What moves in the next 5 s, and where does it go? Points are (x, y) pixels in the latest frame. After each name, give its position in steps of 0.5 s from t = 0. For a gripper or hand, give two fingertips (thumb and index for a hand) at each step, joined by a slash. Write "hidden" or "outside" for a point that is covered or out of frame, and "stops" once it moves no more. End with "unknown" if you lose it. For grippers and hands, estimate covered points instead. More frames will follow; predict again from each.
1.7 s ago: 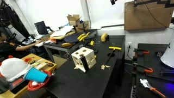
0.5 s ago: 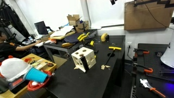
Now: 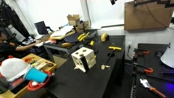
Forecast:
gripper: (116, 1)/(114, 4) (116, 1)/(114, 4) (115, 2)/(113, 6) (114, 8)/(111, 11) (113, 14)/(110, 17) (111, 20)/(105, 23) (105, 25)/(97, 28) (103, 25)/(95, 29) (103, 25)/(95, 29) (103, 25)/(95, 29) (102, 28)/(93, 31)

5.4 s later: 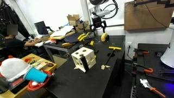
hand on the left: (36, 39)/(38, 38) (36, 39)/(38, 38) (36, 39)/(38, 38) (25, 36)/(26, 35) (16, 34)/(16, 32) (16, 34)/(15, 32) (16, 35)/(15, 32) (16, 34)/(14, 32) (15, 34)/(14, 31) (15, 33)/(13, 30) (14, 31)/(12, 29)
gripper: (104, 33)/(95, 36) (103, 38)/(94, 40) (102, 41)/(93, 43) (101, 45)/(92, 46) (101, 50)/(93, 51) (100, 52)/(92, 53) (99, 53)/(91, 53) (99, 53)/(91, 54) (99, 54)/(91, 54) (100, 55)/(92, 55) (99, 56)/(93, 57)

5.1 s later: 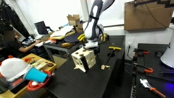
small yellow T-handle hex key: (94, 57) (94, 57) (99, 52) (106, 45) (108, 39) (108, 35) (105, 33) (99, 33) (94, 37) (91, 41) (91, 42)
hand on the left: (14, 31)/(12, 29) (13, 29)/(11, 27) (11, 28)/(9, 26) (10, 25)/(8, 23) (6, 26)/(3, 25) outside outside outside outside outside outside
gripper: (98, 56)/(93, 57) (95, 57)/(94, 57) (100, 52)/(99, 52) (108, 43)/(106, 44) (109, 36)/(108, 38) (108, 31)/(107, 33) (105, 29)/(104, 31) (98, 30)/(97, 32) (93, 35)/(92, 37) (90, 38)/(90, 39) (91, 39)/(90, 41)

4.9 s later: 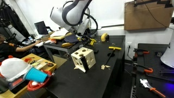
small yellow T-handle hex key: (92, 41) (90, 41) (89, 40) (89, 40) (89, 40) (89, 41) (89, 42) (88, 45) (87, 48) (87, 49) (87, 49)
gripper: (92, 39)/(91, 41) (89, 39)/(89, 41) (88, 37)/(88, 38) (88, 38)/(88, 39) (88, 38)/(88, 39) (88, 38)/(88, 39) (87, 39)/(86, 41) (87, 42)/(87, 44) (85, 46)/(85, 48) (83, 43)/(82, 50) (82, 35)/(78, 44)

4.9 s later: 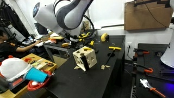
gripper: (81, 38)/(79, 47) (85, 28)/(80, 35) (88, 24)/(83, 30) (88, 25)/(83, 31) (88, 30)/(82, 35) (87, 36)/(81, 41) (87, 41)/(83, 44) (87, 43)/(83, 47) (85, 42)/(81, 46) (85, 43)/(81, 48) (88, 44)/(84, 49)

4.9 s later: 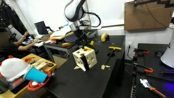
hand on the left: (27, 34)/(28, 33) (35, 39)/(37, 38) stops

